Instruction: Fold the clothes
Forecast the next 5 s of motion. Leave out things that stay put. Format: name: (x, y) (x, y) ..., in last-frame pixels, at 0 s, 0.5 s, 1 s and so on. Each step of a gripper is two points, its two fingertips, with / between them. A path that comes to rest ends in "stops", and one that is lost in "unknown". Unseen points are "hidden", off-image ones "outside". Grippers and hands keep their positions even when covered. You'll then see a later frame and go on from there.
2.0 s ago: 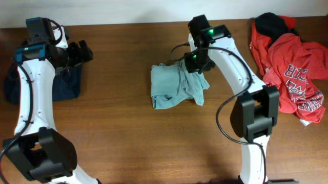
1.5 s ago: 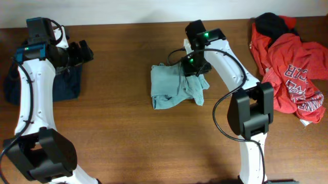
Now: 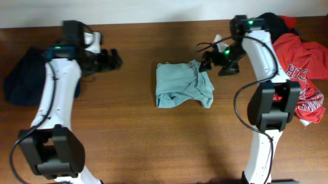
light blue-grey garment: (183, 84) (183, 84) (183, 84) (204, 88) (196, 79) (166, 64) (114, 45) (73, 41) (50, 52) (48, 66) (47, 70)
robot's left gripper: (102, 68)/(124, 63) (138, 82)/(152, 77) (157, 79)/(168, 74) (188, 85)/(190, 85) (186, 78)/(187, 78) (148, 51)/(149, 50) (101, 30)/(102, 29) (60, 34)/(61, 33) (26, 56)/(26, 55) (31, 80)/(31, 79) (19, 76)/(19, 75)
robot's right gripper: (201, 70)/(220, 74) (221, 58)/(238, 64) (221, 57)/(237, 63) (221, 60)/(237, 65) (221, 61)/(237, 65) (221, 61)/(237, 65) (221, 61)/(237, 65) (221, 61)/(237, 66) (221, 62)/(237, 66) (221, 62)/(237, 66) (215, 63)/(232, 66)

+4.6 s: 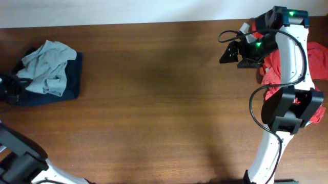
light blue-grey garment: (48, 68) (46, 70) (46, 71) (46, 70) (46, 70) (45, 74) (47, 74) (50, 74) stops
robot's left gripper: (29, 82)/(29, 81) (16, 71)/(16, 70) (29, 78)/(29, 77) (26, 95)/(32, 73) (23, 70)/(34, 55) (32, 65)/(32, 65) (56, 78)/(56, 78) (66, 69)/(66, 69) (50, 45)/(52, 44) (48, 48)/(78, 38) (52, 55)/(82, 45)
robot's right gripper: (220, 62)/(237, 66) (215, 63)/(232, 66) (215, 63)/(232, 66) (215, 63)/(232, 66) (215, 62)/(232, 66) (215, 62)/(232, 66) (215, 62)/(232, 66) (215, 62)/(232, 65) (220, 42)/(239, 43) (248, 21)/(282, 14) (278, 34)/(327, 24)

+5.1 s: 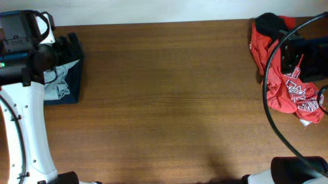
robot's left gripper: (52, 55)/(82, 45) (52, 55)/(82, 45) (52, 55)/(82, 45) (52, 55)/(82, 45) (52, 55)/(82, 45) (52, 55)/(82, 45) (52, 55)/(82, 45) (52, 55)/(82, 45) (52, 55)/(82, 45) (36, 43)/(71, 34) (50, 56)/(89, 63)
robot's right gripper: (278, 33)/(327, 24) (273, 29)/(320, 21) (292, 50)/outside (280, 50)/outside (251, 96)/(286, 92) (238, 108)/(266, 107) (234, 111)/(261, 110) stops

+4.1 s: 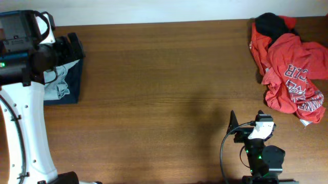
robot's left gripper: (52, 55)/(82, 45) (28, 39)/(66, 32) (59, 65)/(96, 74) (84, 101)/(115, 110) (90, 112)/(119, 120) stops

